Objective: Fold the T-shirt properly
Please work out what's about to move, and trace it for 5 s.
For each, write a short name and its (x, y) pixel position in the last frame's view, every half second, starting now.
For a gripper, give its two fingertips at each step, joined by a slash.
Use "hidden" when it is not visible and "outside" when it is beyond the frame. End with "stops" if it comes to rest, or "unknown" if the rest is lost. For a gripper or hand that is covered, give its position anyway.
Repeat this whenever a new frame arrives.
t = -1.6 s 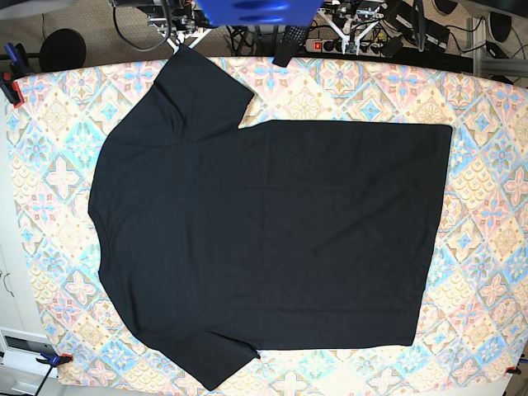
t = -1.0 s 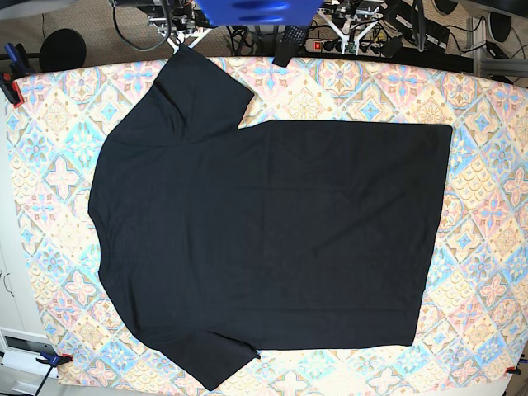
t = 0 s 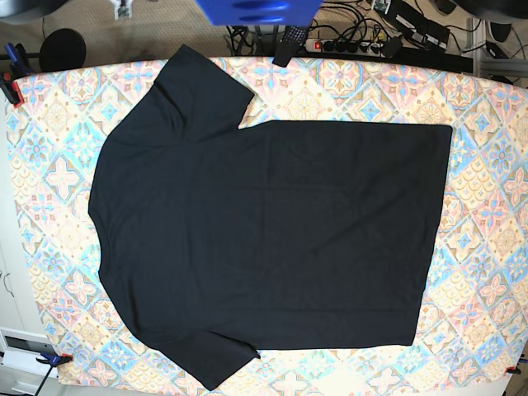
robot's left gripper: outside outside (374, 41)/(372, 40) (409, 96)/(408, 96) (435, 116)/(427, 122) (436, 108)/(428, 119) (434, 117)/(427, 130) (430, 127)/(426, 141) (418, 143)/(418, 144) (418, 136)/(418, 137) (418, 136)/(418, 137)
robot's right gripper: outside outside (73, 35)/(72, 35) (111, 51)/(110, 51) (122, 71)/(121, 71) (122, 71)/(121, 71) (122, 69)/(121, 69) (122, 68)/(121, 68) (124, 68)/(119, 68) (175, 84)/(159, 86) (161, 89)/(143, 86)

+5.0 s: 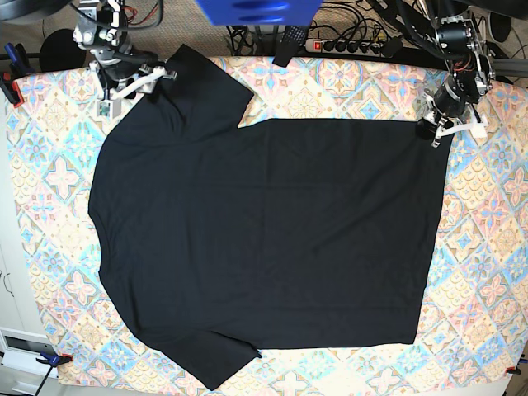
black T-shirt: (259, 223) (259, 222) (260, 221) (260, 206) (259, 184) (254, 187) (254, 216) stops
robot's left gripper: (418, 136)/(418, 137) (419, 136)/(419, 137) (420, 136)/(420, 137) (417, 110)/(417, 111) (419, 82)/(419, 82) (428, 126)/(427, 127) (430, 181)/(429, 181) (413, 216)/(412, 216) (426, 179)/(418, 198) (425, 148)/(419, 168) (419, 160)/(416, 181)
robot's right gripper: (161, 89)/(143, 86) (172, 70)/(156, 65) (190, 70)/(174, 67) (170, 57)/(169, 57) (144, 22)/(143, 22) (126, 61)/(125, 61) (119, 166)/(117, 166) (124, 192)/(122, 192) (126, 174)/(113, 173) (125, 136)/(113, 134) (126, 133)/(113, 131)

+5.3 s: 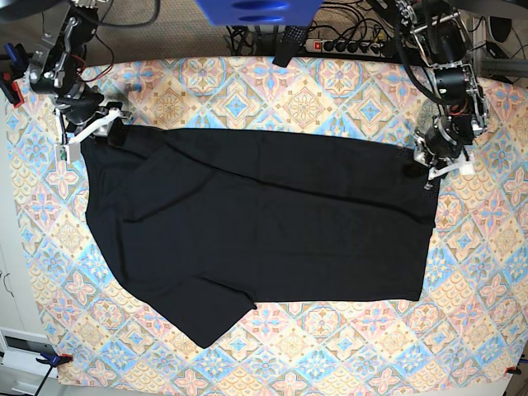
black T-shirt: (254, 219) (254, 217) (254, 217) (254, 216) (254, 216) (254, 215) (254, 215) (264, 205) (258, 168) (257, 160) (257, 160)
robot's left gripper: (404, 175)/(404, 176) (405, 165)/(405, 166) (405, 160)/(405, 161) (405, 161)/(405, 162) (405, 161)/(405, 161) (404, 160)/(404, 161) (405, 158)/(405, 159) (413, 144)/(413, 145) (416, 105)/(416, 106) (416, 89)/(412, 98) (452, 127)/(447, 138)
robot's right gripper: (127, 131)/(115, 129) (121, 125)/(103, 119) (123, 140)/(106, 132) (130, 124)/(115, 115) (130, 136)/(117, 126) (119, 107)/(104, 98) (124, 131)/(110, 120) (124, 116)/(122, 114) (108, 59)/(106, 58) (102, 59)/(91, 55) (73, 82)/(60, 78)

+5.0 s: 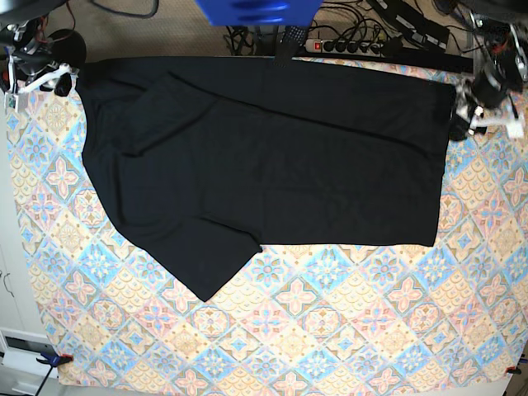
black T-shirt: (257, 160) (257, 160) (257, 160) (257, 160) (257, 160) (257, 160) (255, 156) (253, 153) (253, 153) (253, 152) (255, 145)
robot's left gripper: (452, 127)/(447, 138) (455, 203)/(446, 213) (450, 215)/(440, 225) (429, 222)/(417, 231) (402, 218)/(399, 219) (412, 211)/(411, 212) (421, 200)/(420, 201) (426, 191)/(424, 191) stops
robot's right gripper: (73, 82)/(60, 78) (102, 142)/(86, 141) (108, 162)/(92, 162) (107, 159)/(91, 159) (107, 160)/(91, 160) (125, 187)/(109, 191) (128, 209)/(113, 213) (132, 213)/(117, 215) (125, 206)/(110, 209) (122, 200)/(120, 200) (90, 205)/(88, 205)

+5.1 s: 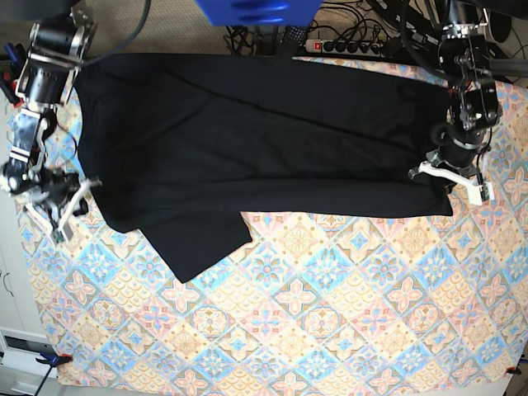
black T-shirt: (255, 144) (257, 144) (257, 144) (257, 144) (257, 144) (256, 143) (255, 140) (258, 128) stops
robot's left gripper: (431, 191)/(430, 191) (438, 180)/(437, 180) (430, 178)/(428, 179) (430, 178)/(428, 178) (430, 178)/(428, 179) (430, 177)/(429, 178) (432, 174)/(431, 175) (447, 152)/(446, 152) (441, 147)/(440, 147) (431, 146)/(430, 146) (429, 145)/(428, 146)
robot's right gripper: (84, 203)/(83, 204) (86, 174)/(77, 177) (123, 218)/(108, 222) (136, 215)/(113, 221) (132, 204)/(116, 208) (117, 219)/(115, 220) (94, 193)/(91, 194) (56, 156)/(54, 157) (70, 175)/(58, 179) (100, 197)/(87, 205) (111, 186)/(99, 193)

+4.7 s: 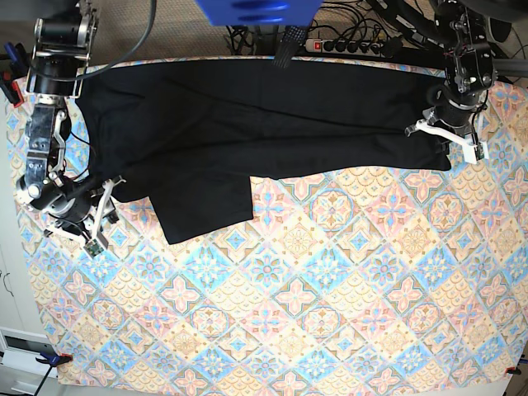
black T-shirt: (255, 126) (255, 126) (255, 126) (255, 126) (256, 125) (257, 125) (258, 124) (258, 120) (255, 114) (254, 110) (254, 110)
robot's left gripper: (430, 145)/(428, 146) (429, 145)/(428, 146) (430, 146)/(428, 146) (429, 146)/(428, 146) (430, 146)/(428, 146) (430, 146)/(429, 147) (432, 146)/(430, 146) (446, 146)/(445, 147) (443, 117)/(441, 118) (439, 102)/(437, 103) (441, 100)/(426, 111)
robot's right gripper: (110, 207)/(97, 215) (113, 179)/(101, 185) (119, 176)/(107, 184) (121, 173)/(105, 183) (130, 162)/(115, 172) (123, 163)/(121, 165) (101, 163)/(99, 165) (89, 154)/(86, 156) (91, 133)/(88, 136) (95, 109)/(86, 116) (82, 149)/(65, 160)

